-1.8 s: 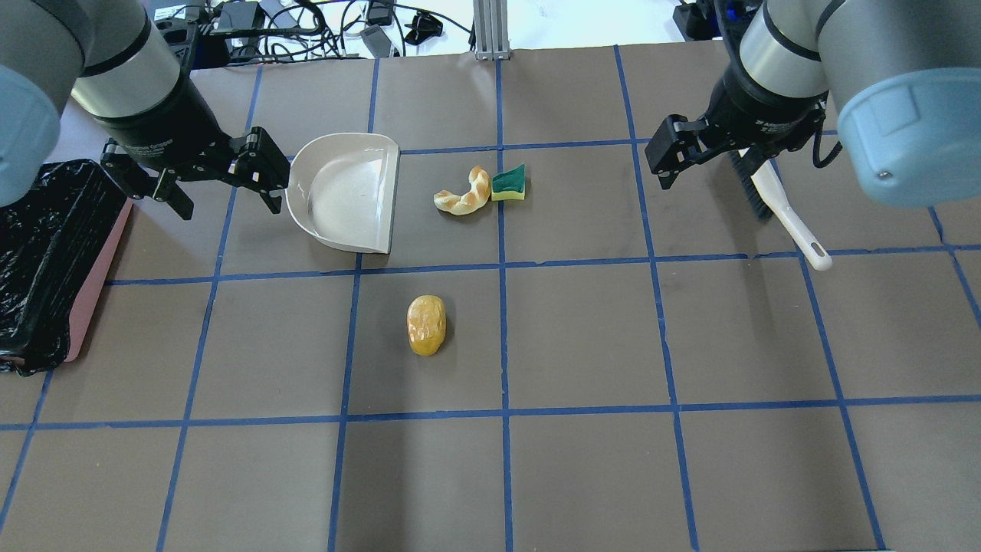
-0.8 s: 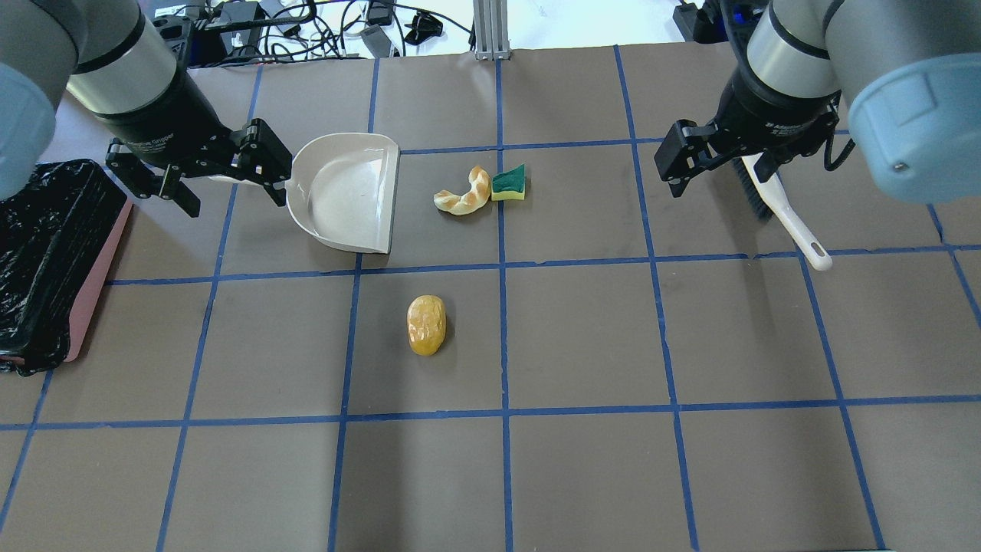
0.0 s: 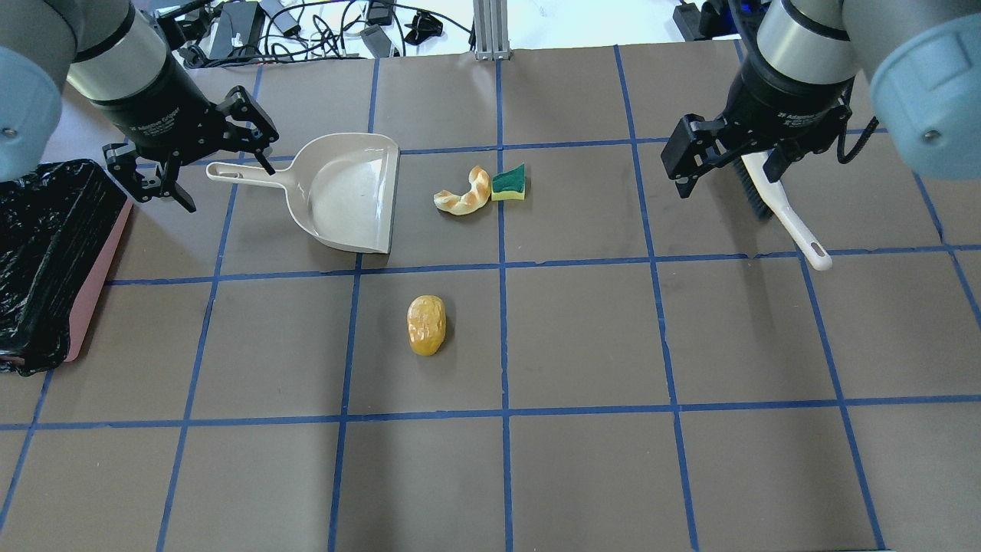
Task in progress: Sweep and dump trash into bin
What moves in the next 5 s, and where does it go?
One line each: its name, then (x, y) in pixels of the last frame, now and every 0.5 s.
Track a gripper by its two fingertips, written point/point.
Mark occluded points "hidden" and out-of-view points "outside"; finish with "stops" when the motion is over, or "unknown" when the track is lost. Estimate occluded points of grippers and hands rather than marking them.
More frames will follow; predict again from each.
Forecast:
robot's left gripper: (198, 207)/(269, 173) (203, 213)/(256, 164) (199, 209)/(235, 156) (208, 205)/(234, 154) (214, 171)/(234, 123) (228, 168)/(241, 128) (236, 182)/(244, 150) (243, 190)/(249, 158) (242, 190)/(248, 158) (250, 193)/(256, 162) (255, 193)/(260, 173)
robot's right gripper: (683, 191)/(763, 178) (683, 193)/(763, 180) (682, 192)/(762, 180) (682, 190)/(762, 178) (730, 183)/(806, 167) (790, 177)/(858, 159) (815, 188)/(876, 170) (793, 227)/(846, 211) (787, 252)/(839, 235) (788, 258)/(837, 241) (788, 259)/(829, 245)

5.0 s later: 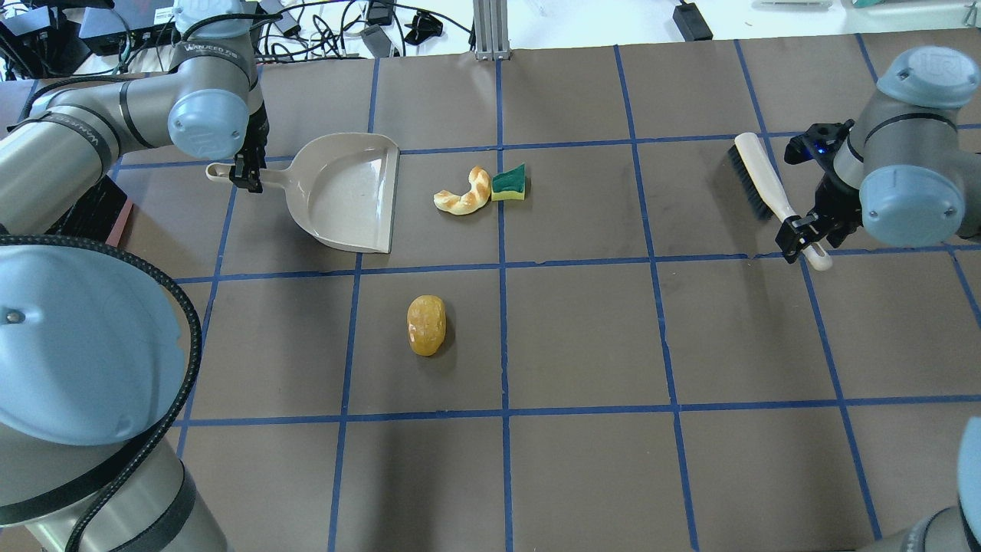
beige dustpan: (336, 190) (336, 185) (348, 173) (363, 166) (373, 180) stops
white hand brush with black bristles: (774, 195) (774, 195) (774, 195) (774, 195) (774, 194) (768, 192) (736, 181) (682, 179) (614, 182) (548, 188) (506, 210)
curved croissant: (466, 195) (466, 195) (466, 195) (466, 195) (466, 195) (471, 196) (471, 196) (471, 196) (471, 196) (469, 197) (448, 207)
robot's left gripper: (255, 193)/(260, 173) (256, 184)/(259, 169) (264, 167)/(267, 151) (285, 166)/(287, 151) (296, 176)/(299, 162) stops
robot's right gripper: (788, 259)/(829, 245) (791, 257)/(825, 245) (788, 252)/(821, 241) (784, 250)/(816, 240) (790, 250)/(812, 243) (793, 245)/(808, 240) (775, 233)/(791, 229) (677, 226)/(694, 224) (606, 215)/(622, 215) (546, 236)/(562, 235) (509, 260)/(525, 260)

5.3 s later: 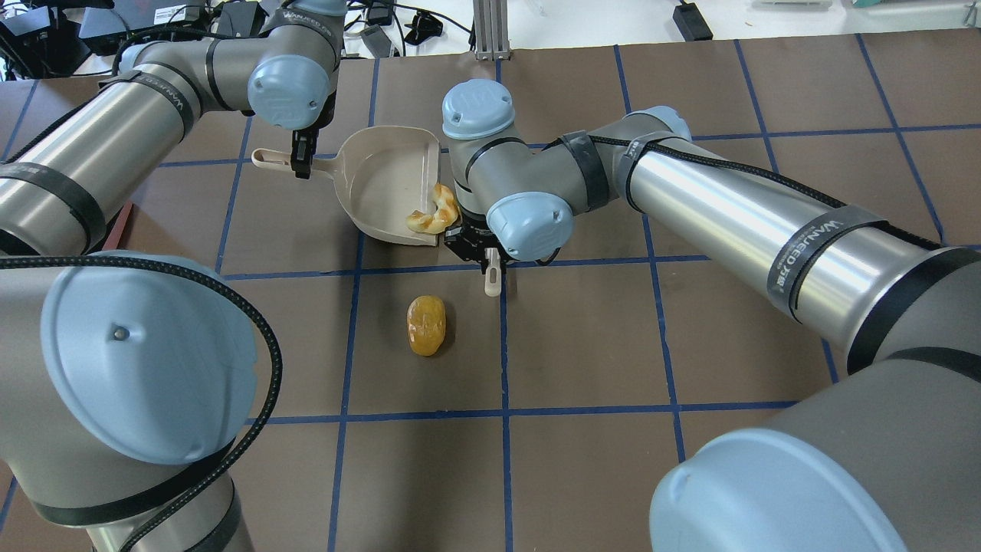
beige dustpan: (379, 182) (380, 182) (385, 184) (388, 186) (391, 188) (381, 192) (338, 201) (313, 241) (320, 282) (313, 293) (311, 299)
white hand brush with black bristles: (483, 222) (441, 220) (421, 214) (433, 213) (453, 212) (470, 219) (479, 247) (497, 290) (505, 349) (490, 380) (484, 376)
curved croissant: (437, 213) (395, 206) (381, 201) (382, 203) (386, 207) (376, 212) (327, 221) (304, 260) (313, 303) (306, 316) (305, 322)
green and yellow sponge: hidden (418, 189) (404, 181) (405, 182) (412, 186) (405, 191) (361, 199) (336, 237) (345, 277) (337, 287) (336, 293)
robot's left gripper: (302, 177)/(304, 163) (303, 178)/(305, 163) (307, 178)/(310, 164) (334, 172)/(338, 158) (337, 176)/(343, 161) (314, 175)/(320, 161) (256, 173)/(264, 158) (225, 228)/(234, 213) (234, 282)/(240, 266) (218, 293)/(223, 275) (221, 301)/(226, 283)
robot's right gripper: (485, 270)/(501, 271) (436, 267)/(452, 268) (406, 259)/(422, 263) (420, 264)/(436, 267) (453, 264)/(470, 266) (475, 264)/(492, 263) (478, 292)/(496, 292) (496, 341)/(515, 341) (505, 397)/(525, 398) (478, 429)/(497, 430) (470, 437)/(488, 438)

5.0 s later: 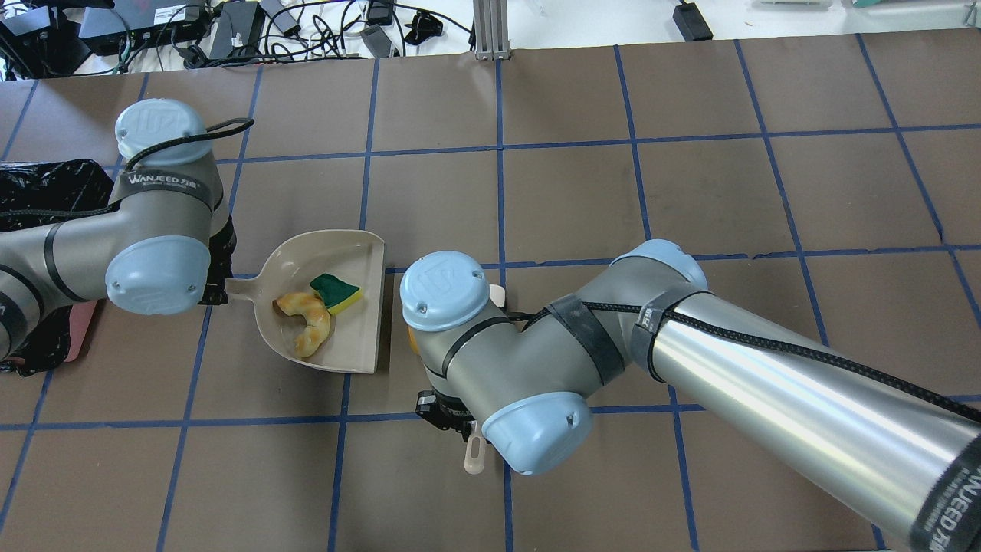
beige dustpan: (311, 299) (327, 307) (343, 302) (366, 298) (385, 296) (403, 293) (405, 292) (391, 287) (347, 268) (285, 246) (195, 232)
white hand brush with black bristles: (484, 376) (477, 372) (453, 374) (419, 373) (410, 365) (404, 358) (413, 357) (430, 356) (456, 341) (493, 304) (550, 252)
curved croissant: (305, 322) (324, 331) (342, 327) hidden hidden (386, 288) (387, 285) (378, 279) (338, 268) (275, 252) (185, 234)
green and yellow sponge: (336, 293) (350, 302) (363, 296) hidden hidden (411, 261) (408, 262) (401, 260) (394, 253) hidden (224, 198)
yellow-brown potato: (426, 325) hidden hidden hidden hidden (376, 284) (372, 282) (362, 276) (322, 257) (254, 232) (158, 215)
robot's left gripper: (222, 302)/(226, 283) (239, 317)/(242, 298) (259, 315)/(261, 296) (282, 311)/(283, 292) (307, 305)/(310, 286) (322, 296)/(326, 278) (315, 296)/(320, 278) (307, 291)/(312, 273) (266, 265)/(273, 247) (198, 230)/(208, 212) (101, 208)/(113, 190)
robot's right gripper: (470, 437)/(488, 438) (464, 433)/(482, 435) (435, 437)/(453, 439) (396, 436)/(414, 438) (349, 421)/(367, 425) (368, 422)/(386, 424) (405, 428)/(423, 428) (416, 429)/(435, 428) (452, 421)/(471, 418) (495, 376)/(514, 373) (552, 319)/(571, 316)

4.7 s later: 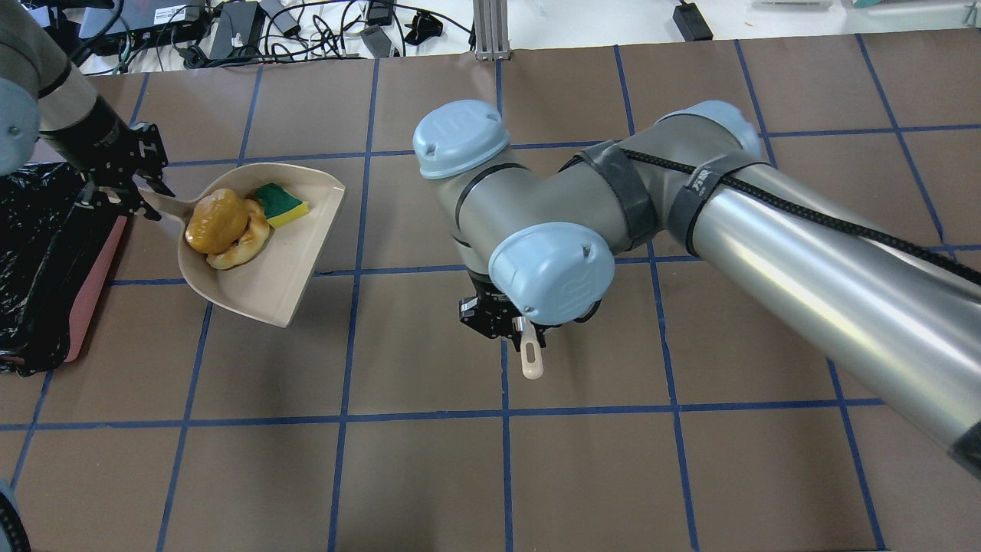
beige dustpan: (251, 238) (148, 227) (71, 211) (19, 205) (0, 209) hidden hidden hidden hidden hidden hidden
white hand brush with black bristles: (513, 276) (581, 232) (661, 189) (736, 171) (782, 178) (786, 190) (782, 200) stops
curved croissant: (239, 241) (139, 228) (55, 216) (14, 210) hidden hidden hidden hidden (29, 233) (41, 236) (49, 238)
green and yellow sponge: (279, 204) (177, 193) (90, 180) (27, 177) (2, 182) hidden hidden hidden (5, 215) (13, 224) (18, 230)
yellow-brown potato: (216, 221) (109, 210) (35, 198) (0, 192) hidden hidden hidden hidden (25, 255) hidden hidden
robot's left gripper: (158, 219)/(169, 201) (48, 207)/(60, 188) outside outside outside outside outside outside outside outside outside
robot's right gripper: (521, 347)/(540, 344) (587, 295)/(606, 292) (657, 243)/(676, 240) (761, 230)/(780, 227) (798, 236)/(816, 232) (795, 249)/(812, 248) (792, 256)/(809, 255) stops

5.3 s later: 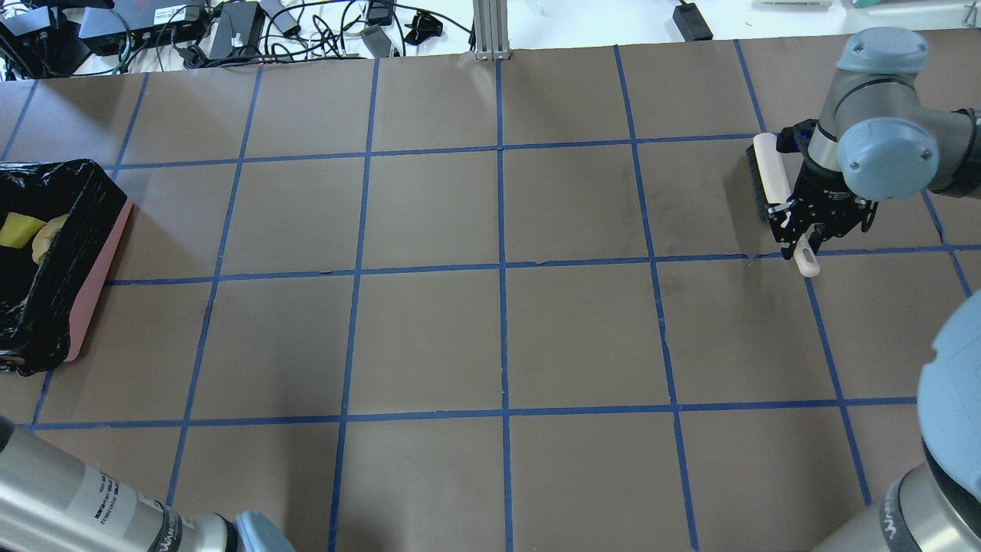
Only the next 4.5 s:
beige dustpan: hidden (1, 173) (24, 175) (92, 171) (171, 163) (232, 156) (278, 150) (307, 168) (312, 181) (318, 189)
robot's left gripper: outside outside outside outside/(2, 124) (78, 140)/(90, 125) (145, 145)/(151, 130) (197, 143)/(202, 130) (227, 160)/(233, 147) (234, 176)/(238, 163) (241, 186)/(245, 172)
robot's right gripper: (787, 256)/(806, 255) (782, 252)/(815, 249) (780, 238)/(833, 234) (794, 215)/(860, 209) (795, 210)/(866, 207) (766, 199)/(845, 195) (744, 193)/(829, 189) (683, 206)/(769, 204) (667, 211)/(752, 207) (673, 210)/(758, 205)

